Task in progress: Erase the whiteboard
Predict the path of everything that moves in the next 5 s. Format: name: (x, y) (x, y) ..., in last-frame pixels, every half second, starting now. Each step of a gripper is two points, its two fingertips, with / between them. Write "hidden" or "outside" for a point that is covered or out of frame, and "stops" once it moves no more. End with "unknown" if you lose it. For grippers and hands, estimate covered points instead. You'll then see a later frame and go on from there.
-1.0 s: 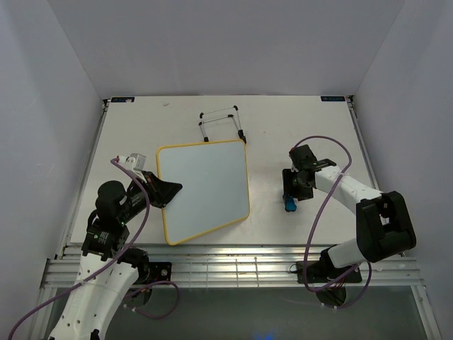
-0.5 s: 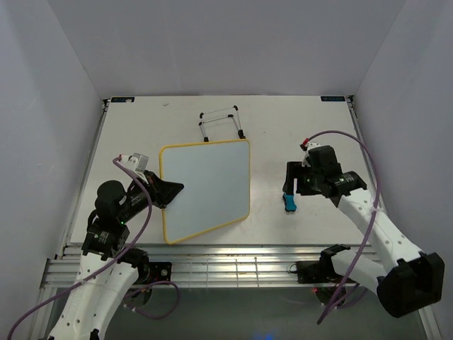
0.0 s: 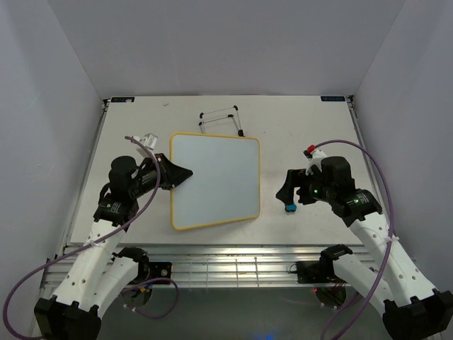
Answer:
yellow-framed whiteboard: (214, 181) (231, 148) (241, 114) (229, 101) (221, 99) (217, 102) (215, 98) (215, 96) (216, 106) (217, 105) (213, 108)
robot's left gripper: (191, 171)/(192, 171) (206, 140)/(206, 140) (217, 105)/(217, 105) (202, 94)/(202, 94) (193, 97)/(193, 97) (189, 98)/(189, 99) (189, 98)/(189, 98) (189, 96)/(189, 96) (190, 103)/(190, 103) (191, 102)/(191, 102) (187, 109)/(187, 109)
robot's right gripper: (277, 194)/(296, 191) (282, 197)/(301, 193) (286, 197)/(306, 193) (292, 196)/(313, 193) (292, 196)/(314, 192) (291, 197)/(312, 192) (289, 198)/(310, 193) (288, 199)/(308, 193) (287, 199)/(308, 194) (286, 202)/(306, 196) (285, 202)/(305, 197)

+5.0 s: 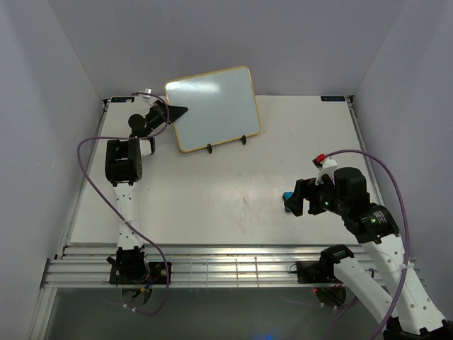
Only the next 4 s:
robot's left gripper: (187, 109)/(187, 109) (186, 115)/(189, 115) (181, 115)/(185, 116) (154, 100)/(165, 96) (133, 108)/(148, 96) (124, 148)/(146, 141) (121, 175)/(148, 175) (114, 183)/(142, 180) (114, 183)/(141, 180)
robot's right gripper: (285, 202)/(305, 197) (285, 202)/(305, 197) (285, 203)/(304, 197) (285, 201)/(306, 196) (288, 196)/(309, 192) (305, 178)/(330, 177) (333, 177)/(363, 177) (334, 187)/(364, 187) (336, 188)/(366, 188)

